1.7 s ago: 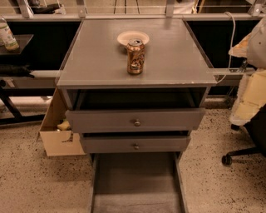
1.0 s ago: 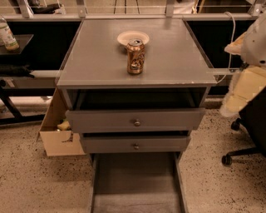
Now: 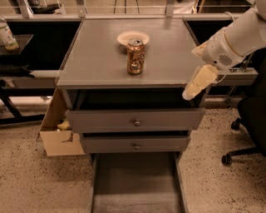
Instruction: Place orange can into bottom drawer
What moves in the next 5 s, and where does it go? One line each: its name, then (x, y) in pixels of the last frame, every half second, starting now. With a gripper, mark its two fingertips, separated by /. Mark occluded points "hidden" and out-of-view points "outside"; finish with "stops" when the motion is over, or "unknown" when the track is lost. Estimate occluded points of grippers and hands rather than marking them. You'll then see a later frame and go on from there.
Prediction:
orange can: (136, 57) (136, 57) (136, 57) (136, 57) (136, 57) (136, 57) (134, 57) (131, 57) (128, 54) (124, 54) (121, 66)
robot gripper: (185, 97)/(192, 51) (171, 88)/(180, 47) (156, 80)/(168, 42) (147, 76)/(160, 39) (138, 71)/(153, 36) (132, 69)/(146, 34) (128, 65)/(139, 38) (125, 61)/(131, 43) (123, 58)/(127, 39) (120, 59)/(122, 38) (117, 72)/(118, 50)

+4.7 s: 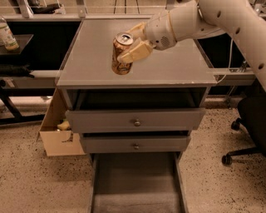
orange can: (123, 54) (120, 72) (117, 91) (115, 110) (118, 136) (119, 143) (121, 160) (123, 173) (129, 180) (136, 187) (139, 189)
robot gripper: (119, 59)/(121, 37) (117, 79)/(117, 56) (114, 99)/(113, 74) (113, 119)/(109, 93) (116, 146)/(112, 119) (117, 153)/(113, 126) (118, 169)/(116, 142) (119, 183)/(119, 156) (125, 189)/(125, 164) (132, 195)/(132, 172) (135, 196)/(136, 175)

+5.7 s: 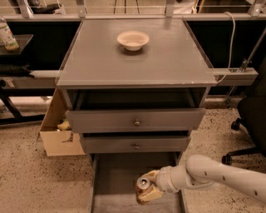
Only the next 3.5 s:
orange can: (143, 191) (148, 190) (148, 190) (146, 189) (143, 186) stops
robot gripper: (139, 198)/(140, 178) (144, 196)/(145, 179) (143, 195)/(145, 180) (142, 194)/(143, 179) (139, 191)/(140, 177) stops

